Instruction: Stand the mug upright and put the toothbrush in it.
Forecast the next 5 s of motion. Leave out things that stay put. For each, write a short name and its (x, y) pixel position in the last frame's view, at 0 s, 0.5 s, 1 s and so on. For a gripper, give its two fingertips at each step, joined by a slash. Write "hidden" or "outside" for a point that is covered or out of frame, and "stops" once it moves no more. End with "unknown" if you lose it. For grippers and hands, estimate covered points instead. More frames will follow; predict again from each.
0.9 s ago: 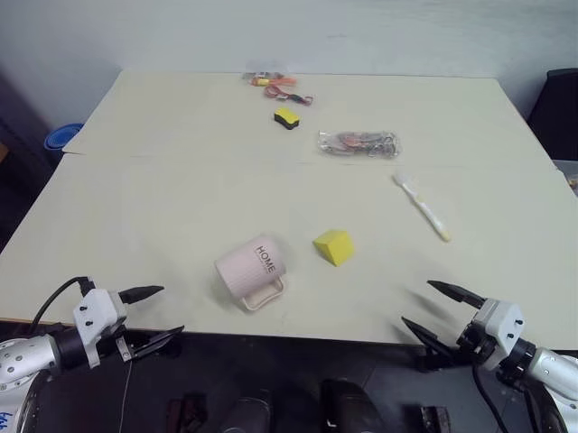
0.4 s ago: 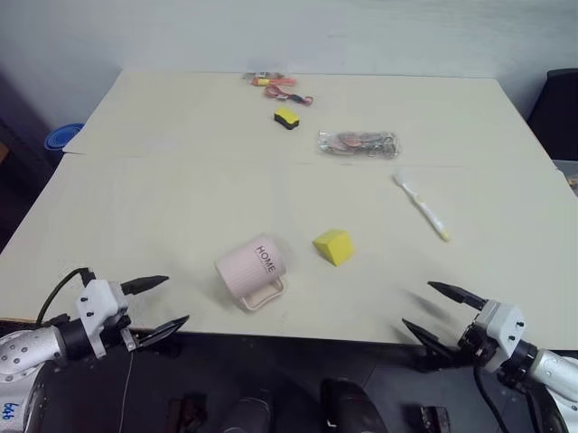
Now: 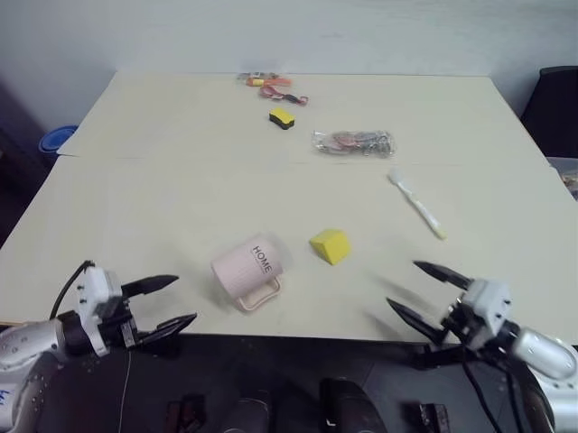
pink mug: (251, 272) (251, 272) (251, 272) (243, 272) (251, 272) (244, 258) (242, 246) (340, 232) (307, 241) (242, 244) (236, 243)
yellow wedge block: (333, 246) (330, 247) (418, 229) (499, 251) (508, 256) stops
left gripper: (179, 277)/(197, 314) (205, 255)/(219, 300) (224, 251)/(235, 300) (236, 241)/(247, 289) (221, 266)/(232, 316) (258, 278)/(270, 316) (259, 269)/(263, 278) (350, 261)/(359, 271) (323, 270)/(326, 296) (250, 268)/(258, 307) (238, 272)/(249, 312)
right gripper: (386, 298)/(413, 262) (303, 252)/(332, 234) (394, 226)/(423, 216) (472, 243)/(506, 235) (418, 304)/(438, 265) (409, 321)/(427, 278) (397, 313)/(419, 272) (410, 302)/(442, 265) (416, 308)/(451, 273) (450, 319)/(489, 291) (458, 321)/(496, 292)

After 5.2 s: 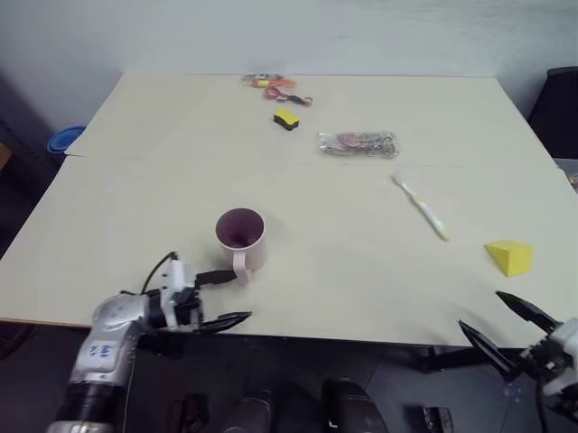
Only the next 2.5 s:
pink mug: (239, 243) (239, 243) (238, 243) (233, 244) (227, 246) (227, 246)
yellow wedge block: (510, 257) (502, 252) (509, 256) (500, 250) (492, 246) (490, 244)
white and yellow toothbrush: (422, 207) (414, 203) (421, 205) (415, 199) (273, 173) (185, 161)
left gripper: (239, 274)/(252, 313) (172, 259)/(190, 297) (191, 255)/(208, 292) (191, 256)/(207, 295) (181, 251)/(202, 286) (175, 246)/(199, 278)
right gripper: (459, 320)/(496, 291) (455, 290)/(493, 265) (418, 223)/(440, 208) (421, 214)/(424, 209) (287, 207)/(293, 198) (206, 207)/(213, 195)

